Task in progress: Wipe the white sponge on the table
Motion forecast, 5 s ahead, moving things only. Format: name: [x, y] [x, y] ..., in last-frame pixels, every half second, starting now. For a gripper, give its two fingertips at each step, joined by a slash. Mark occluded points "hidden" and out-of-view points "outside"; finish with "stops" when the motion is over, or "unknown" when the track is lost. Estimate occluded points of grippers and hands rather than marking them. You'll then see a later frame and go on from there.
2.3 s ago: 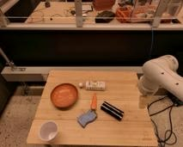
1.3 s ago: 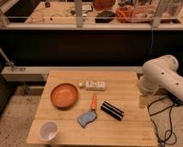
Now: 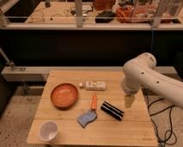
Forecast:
robot's right gripper: [128, 105]/[121, 84] [124, 105]/[115, 85] [117, 106]/[107, 87] [113, 107]/[102, 89] [110, 108]/[98, 91] [108, 109]/[94, 93] [106, 110]/[92, 95] [104, 111]/[88, 97] [102, 111]/[86, 99] [100, 112]/[83, 100] [100, 113]/[82, 103]

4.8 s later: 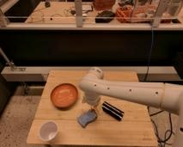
robot's right gripper: [100, 112]/[82, 101] [99, 114]/[81, 104] [99, 115]/[81, 106] [96, 116]/[77, 108] [96, 117]/[77, 110] [97, 119]/[78, 113] stops

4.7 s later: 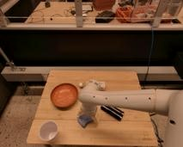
robot's right gripper: [97, 120]/[78, 114] [97, 119]/[78, 113] [97, 119]/[78, 113] [97, 119]/[78, 113] [98, 119]/[79, 112] [99, 119]/[80, 112] [99, 118]/[81, 113] [98, 117]/[83, 113] [97, 116]/[86, 113] [93, 113]/[90, 113] [98, 113]/[89, 111]

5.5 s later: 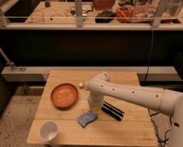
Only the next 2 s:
robot's right gripper: [100, 112]/[87, 109] [102, 111]/[83, 108] [105, 114]/[85, 107] [102, 121]/[83, 110] [96, 124]/[78, 112]

